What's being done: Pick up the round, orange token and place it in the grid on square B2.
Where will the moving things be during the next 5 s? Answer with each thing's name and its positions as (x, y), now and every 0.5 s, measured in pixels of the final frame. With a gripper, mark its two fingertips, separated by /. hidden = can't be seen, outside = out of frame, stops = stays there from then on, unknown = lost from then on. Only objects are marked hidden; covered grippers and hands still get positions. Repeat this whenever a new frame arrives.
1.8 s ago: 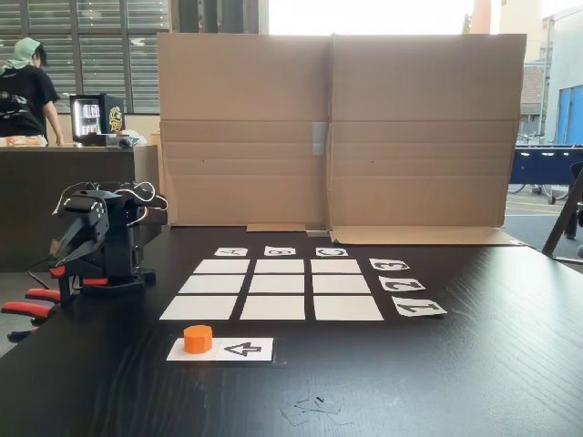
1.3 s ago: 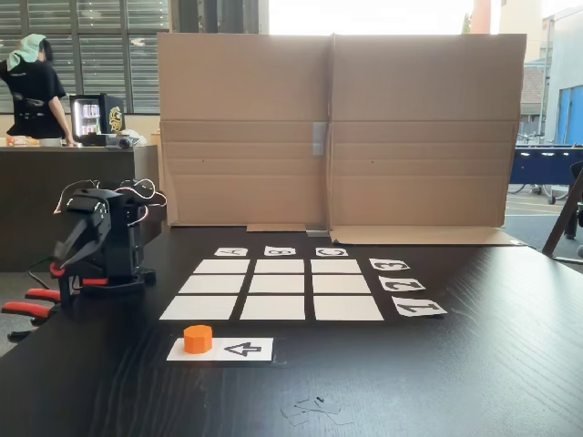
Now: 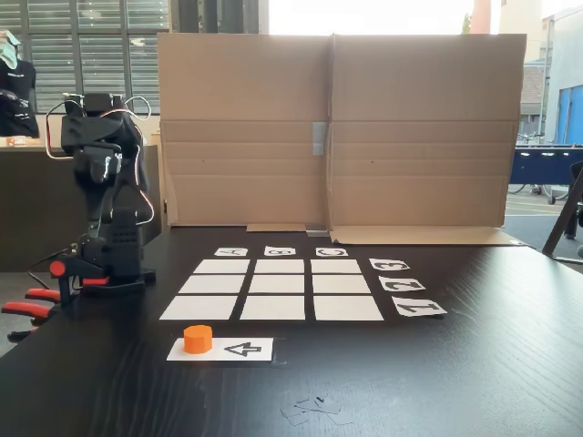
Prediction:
round orange token: (198, 340) (198, 340) (198, 340) (198, 340) (198, 340) (199, 340) (200, 340) (223, 291) (245, 242) (267, 193) (278, 205)
black robot gripper: (93, 237)/(97, 236) (127, 256)/(160, 236) (156, 275)/(215, 241) (169, 294)/(237, 264) (185, 319)/(259, 294) (188, 330)/(262, 309) (190, 332)/(241, 333) (212, 288)/(254, 284) (234, 244)/(266, 234) (255, 199)/(279, 185) (267, 209)/(289, 199)

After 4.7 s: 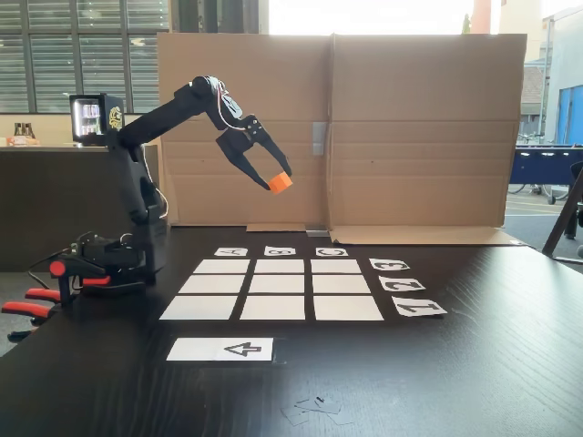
round orange token: (280, 183) (277, 220) (267, 252) (271, 265) (277, 271) (274, 279) stops
black robot gripper: (269, 189)/(291, 175) (265, 222)/(288, 215) (256, 249)/(280, 251) (261, 263)/(284, 264) (267, 269)/(290, 270) (262, 274)/(297, 272) (257, 275)/(312, 261) (248, 264)/(289, 233) (169, 265)/(182, 250) (84, 273)/(88, 272) (75, 276)/(78, 275)

